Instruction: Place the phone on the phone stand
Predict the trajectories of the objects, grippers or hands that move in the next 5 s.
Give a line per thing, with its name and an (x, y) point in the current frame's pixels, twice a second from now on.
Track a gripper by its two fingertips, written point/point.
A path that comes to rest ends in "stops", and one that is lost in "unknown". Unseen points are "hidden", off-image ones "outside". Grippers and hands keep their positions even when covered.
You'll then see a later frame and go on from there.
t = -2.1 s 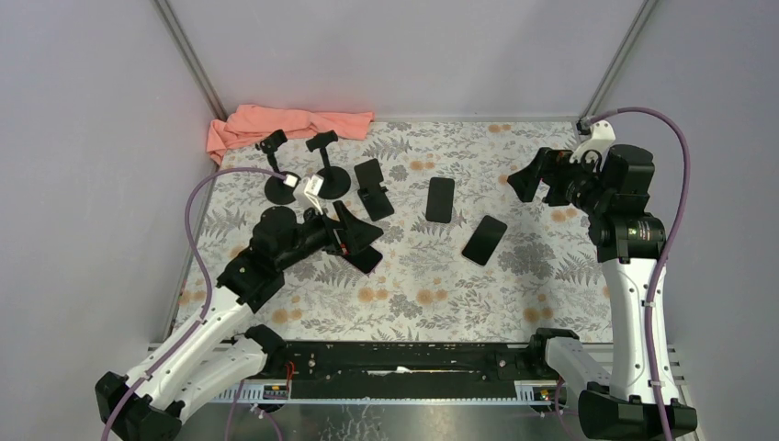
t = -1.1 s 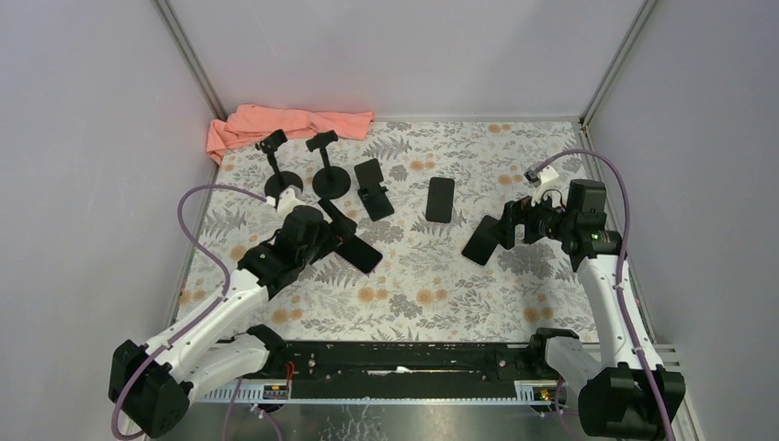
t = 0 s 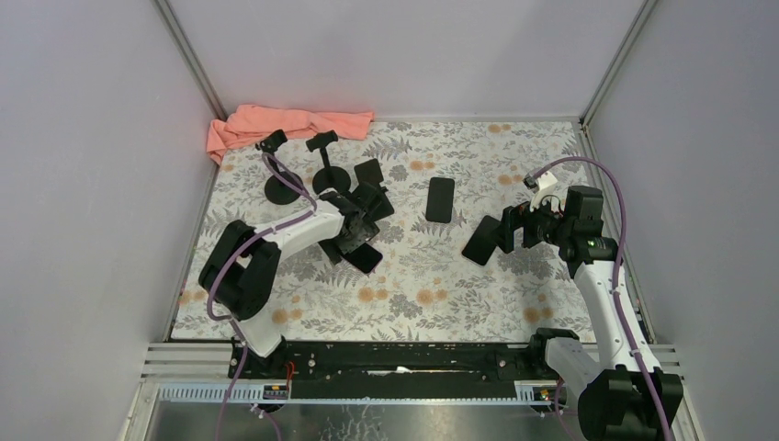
black phone with purple edge: (358, 253) (358, 253) (358, 253) (358, 255) (359, 256) (379, 259) (399, 262) (416, 267) (421, 266) (431, 251) (442, 235)
left gripper: (376, 233)/(336, 262) (380, 234)/(338, 263) (381, 236)/(339, 264) (380, 238)/(342, 263) (381, 241)/(342, 264) (399, 246)/(359, 269) (417, 249)/(378, 273) (429, 252)/(392, 275) (434, 252)/(398, 275) (434, 247)/(401, 268) (433, 242)/(404, 260)
right gripper: (498, 231)/(506, 253) (498, 231)/(506, 253) (498, 231)/(506, 253) (498, 231)/(506, 253) (494, 233)/(504, 255) (481, 237)/(491, 258) (458, 250)/(454, 265) (442, 259)/(436, 271) (439, 261)/(434, 273) (449, 253)/(444, 266) (461, 246)/(456, 258)

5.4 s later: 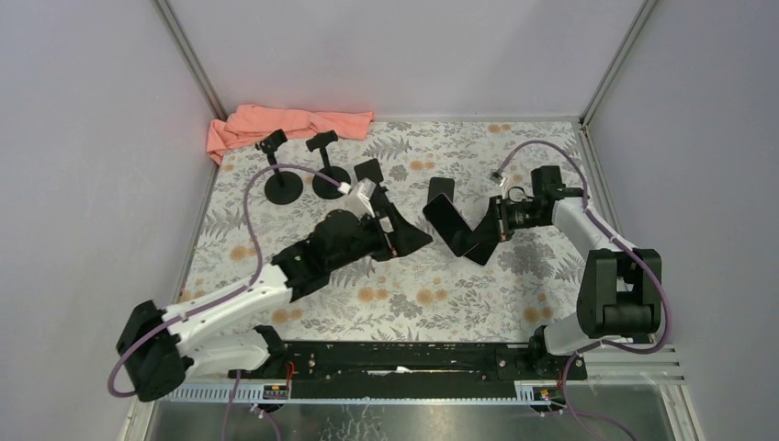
black phone with purple edge: (449, 224) (460, 218) (458, 220) (453, 227) (448, 234) (447, 238) (424, 230) (400, 208) (379, 183) (373, 168) (371, 166)
left gripper: (432, 239)/(407, 255) (408, 239)/(380, 264) (405, 227)/(417, 244) (424, 227)/(424, 237) (441, 227)/(431, 231) (440, 228)/(432, 232) (419, 221)/(412, 225) (397, 200)/(391, 205) (379, 175)/(373, 181) (371, 159)/(366, 165) (369, 154)/(365, 162)
right gripper: (470, 240)/(465, 252) (481, 236)/(475, 247) (483, 236)/(477, 246) (479, 242)/(473, 251) (476, 247)/(470, 256) (475, 238)/(469, 259) (473, 239)/(473, 261) (479, 239)/(481, 261) (487, 239)/(488, 261) stops

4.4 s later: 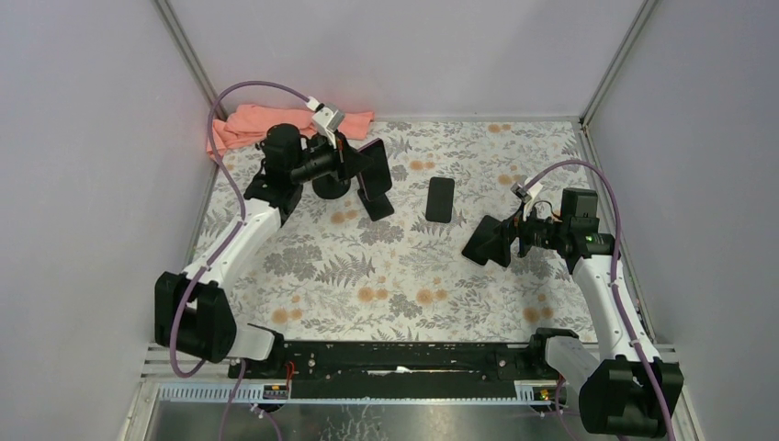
left gripper: (371, 160)/(366, 166) (369, 155)/(365, 162) (371, 152)/(366, 160) (369, 154)/(365, 160) (367, 153)/(363, 161) (365, 150)/(362, 164) (366, 157)/(357, 166) (363, 148)/(351, 160) (347, 139)/(340, 176) (348, 184)/(335, 206) (354, 190)/(341, 208)

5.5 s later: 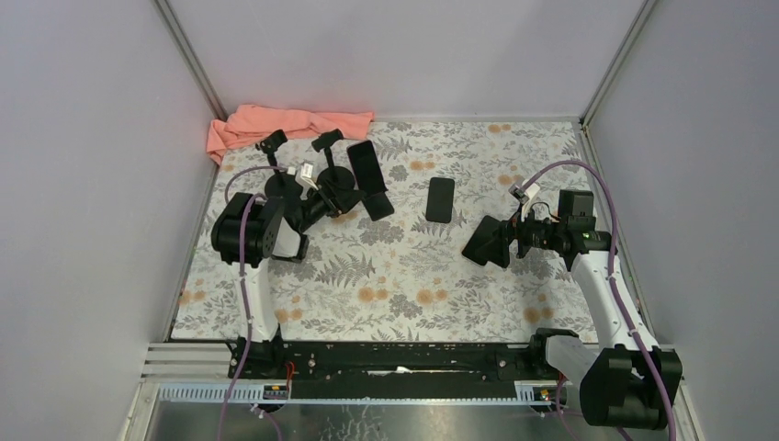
black phone with purple edge: (366, 168) (366, 168) (368, 164) (385, 178) (386, 194) (399, 213) (434, 233) (445, 236) (452, 234) (484, 196) (515, 159)
black folding phone stand: (374, 189) (374, 189) (378, 187) (391, 203) (390, 219) (402, 239) (435, 258) (445, 263) (453, 262) (481, 225) (510, 188)
black round-base clamp stand: (333, 168) (333, 168) (336, 168) (343, 171) (349, 178) stops
left gripper: (360, 195)/(346, 210) (369, 191)/(353, 205) (377, 186)/(367, 195) (389, 201)/(379, 209) (388, 218)/(379, 225) (399, 238)/(390, 245) (430, 256)/(421, 261) (440, 260)/(432, 264) (444, 261)/(436, 265) (416, 235)/(400, 251) (389, 209)/(363, 237)
right gripper: (487, 239)/(488, 261) (486, 239)/(487, 261) (486, 239)/(487, 261) (486, 239)/(487, 261) (484, 239)/(485, 261) (475, 242)/(475, 263) (465, 244)/(459, 264) (462, 245)/(455, 260) (462, 245)/(456, 254) (493, 209)/(488, 218) (524, 173)/(520, 183)

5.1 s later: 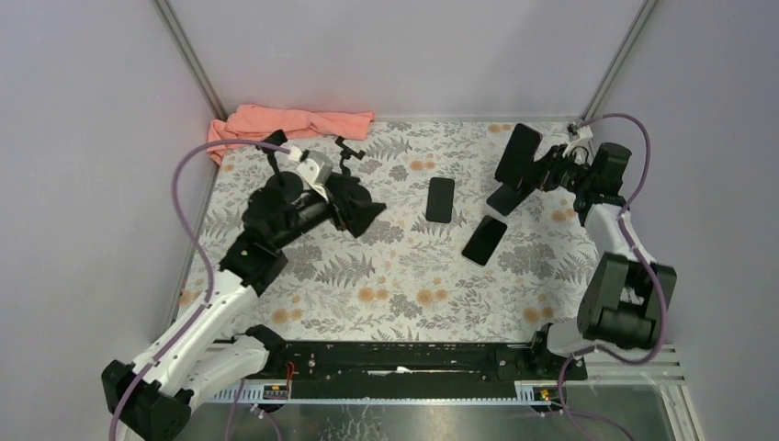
black phone with purple edge: (519, 155) (531, 131) (532, 135) (532, 139) (533, 143) stops
black folding phone stand: (512, 184) (523, 160) (522, 162) stops
left gripper: (386, 206)/(359, 235) (363, 231)/(344, 254) (358, 228)/(339, 252) (353, 224)/(335, 250) stops
right gripper: (527, 169)/(523, 179) (536, 147)/(532, 156) (536, 148)/(532, 158) (536, 150)/(533, 159) (537, 151)/(535, 162) (536, 161)/(539, 178) (546, 148)/(553, 164) (556, 133)/(565, 148) stops

